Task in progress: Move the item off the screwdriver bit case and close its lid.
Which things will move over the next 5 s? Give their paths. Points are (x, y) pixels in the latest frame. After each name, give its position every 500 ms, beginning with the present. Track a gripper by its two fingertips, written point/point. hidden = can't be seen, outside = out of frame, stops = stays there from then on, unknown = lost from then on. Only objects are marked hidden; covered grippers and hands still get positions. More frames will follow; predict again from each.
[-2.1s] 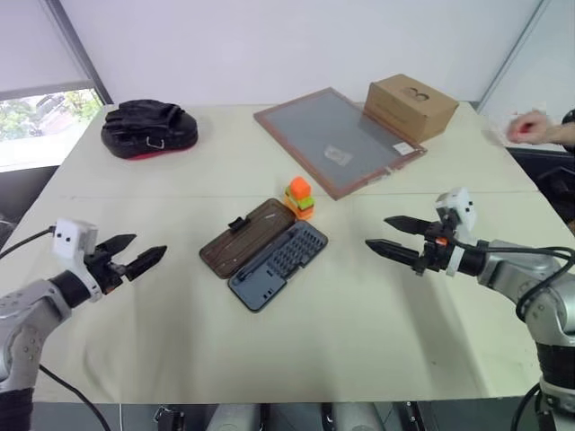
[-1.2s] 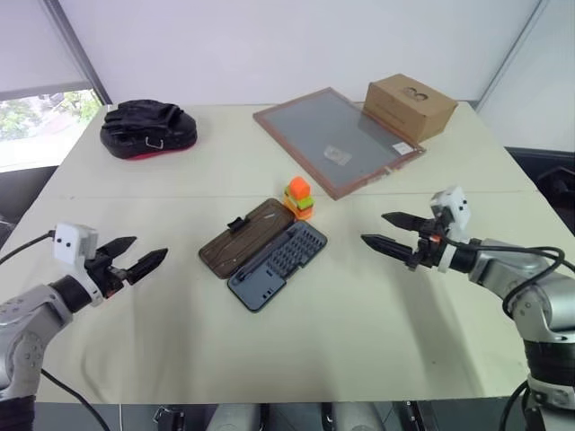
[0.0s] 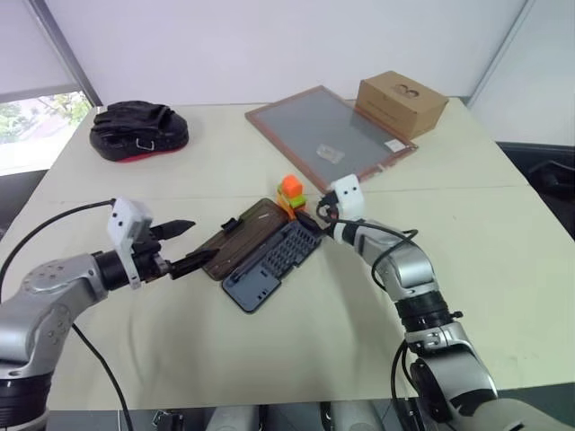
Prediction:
colorful toy block stack: (291, 197) (288, 196) (289, 193) (330, 186) (413, 177) (441, 188) (442, 184) (448, 187) (452, 190) stops
screwdriver bit case: (258, 254) (256, 254) (256, 254) (256, 254) (257, 254) (259, 254) (255, 254) (260, 253) (263, 252) (265, 254) (274, 266)
left gripper: (196, 223)/(220, 250) (195, 226)/(221, 251) (196, 226)/(221, 251) (212, 223)/(237, 251) (247, 218)/(269, 250) (247, 219)/(266, 249) (215, 211)/(238, 232) (218, 213)/(239, 237) (223, 217)/(238, 239) (233, 228)/(236, 232) (251, 225)/(252, 230)
right gripper: (314, 198)/(294, 211) (305, 200)/(284, 214) (299, 197)/(283, 208) (339, 189)/(323, 201) (420, 180)/(400, 193) (451, 193)/(427, 206) (499, 208)/(464, 234) (403, 216)/(381, 251) (326, 225)/(315, 266) (326, 234)/(314, 274) (333, 234)/(322, 272)

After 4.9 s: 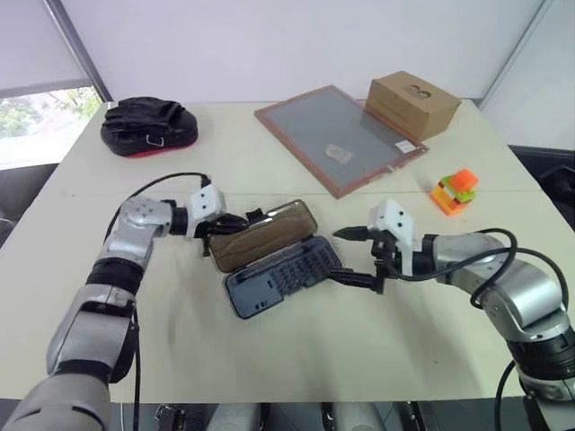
colorful toy block stack: (454, 192) (450, 189) (454, 191) (442, 186) stops
screwdriver bit case: (274, 260) (275, 280) (279, 279) (272, 263) (275, 258) (275, 258) (273, 258) (271, 259) (275, 263) (279, 269) (282, 276)
left gripper: (247, 222)/(249, 226) (260, 226)/(257, 239) (264, 211)/(255, 240) (254, 197)/(256, 233) (232, 224)/(243, 256) (226, 236)/(234, 257) (223, 253)/(223, 257) (226, 247)/(226, 250) (219, 245)/(219, 248) (223, 248)/(223, 251) (227, 251)/(227, 255)
right gripper: (332, 233)/(322, 273) (337, 235)/(323, 271) (341, 236)/(326, 272) (341, 227)/(328, 261) (340, 209)/(323, 239) (336, 204)/(319, 233) (332, 204)/(315, 232) (322, 217)/(309, 237) (318, 229)/(317, 233) (318, 230)/(318, 238) (317, 231)/(319, 244)

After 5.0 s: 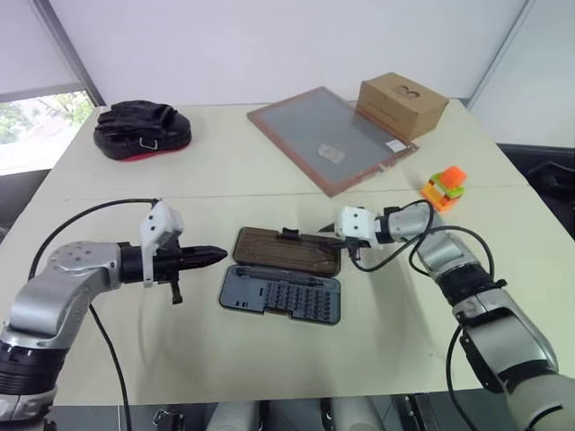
screwdriver bit case: (282, 276) (280, 276) (282, 276) (282, 276) (282, 275) (282, 274) (281, 273) (282, 270) (281, 264) (280, 266) (284, 275)
left gripper: (227, 251)/(227, 255) (231, 267)/(231, 269) (241, 295)/(241, 298) (245, 289)/(245, 291) (244, 287)/(244, 290) (244, 288)/(244, 291) (244, 290)/(244, 292) (232, 247)/(232, 250) (222, 203)/(222, 206) (242, 241)/(242, 244) (244, 273)/(244, 276)
right gripper: (317, 231)/(319, 244) (325, 226)/(323, 260) (327, 213)/(319, 245) (319, 214)/(311, 244) (312, 218)/(304, 241) (309, 221)/(305, 237) (306, 225)/(306, 232) (308, 223)/(308, 227) (307, 218)/(307, 222) (315, 208)/(312, 216) (340, 186)/(327, 203)

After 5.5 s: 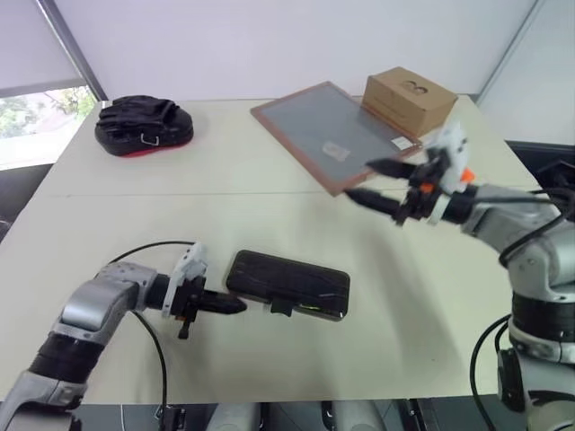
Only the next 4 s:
colorful toy block stack: (451, 189) (447, 187) (447, 187) (447, 188) (443, 187) (442, 187) (437, 190) (432, 189) (444, 191)
screwdriver bit case: (287, 285) (287, 285) (285, 285) (286, 283) (282, 281) (278, 289) (277, 290) (274, 292) (283, 295)
left gripper: (247, 305)/(246, 308) (272, 204)/(272, 207) (296, 247)/(295, 250) (296, 252)/(295, 255) (293, 255)/(291, 259) (287, 263)/(285, 266) (284, 265)/(283, 268) (282, 260)/(280, 263) (293, 239)/(292, 242)
right gripper: (365, 163)/(343, 190) (287, 273)/(287, 279) (272, 306)/(271, 310) (276, 306)/(276, 311) (272, 307)/(272, 311) (269, 311)/(269, 316) (269, 313)/(269, 318) (271, 306)/(271, 311) (297, 266)/(296, 270)

